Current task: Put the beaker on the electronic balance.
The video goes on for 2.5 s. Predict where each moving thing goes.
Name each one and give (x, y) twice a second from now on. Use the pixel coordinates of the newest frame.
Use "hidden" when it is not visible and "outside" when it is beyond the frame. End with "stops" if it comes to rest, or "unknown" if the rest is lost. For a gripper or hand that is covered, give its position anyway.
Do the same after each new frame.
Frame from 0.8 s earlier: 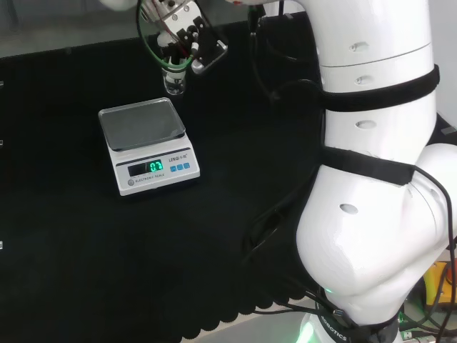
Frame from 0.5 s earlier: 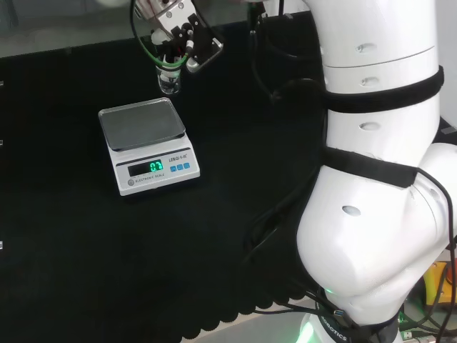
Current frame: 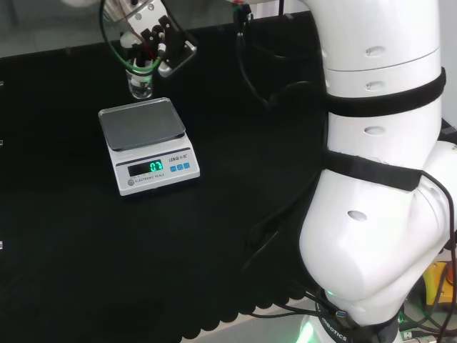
clear glass beaker: (140, 81) (136, 95) (135, 108) (139, 112) (141, 118) (142, 119)
robot's hand: (141, 79) (130, 91) (136, 106) (141, 109) (143, 115) (142, 112)

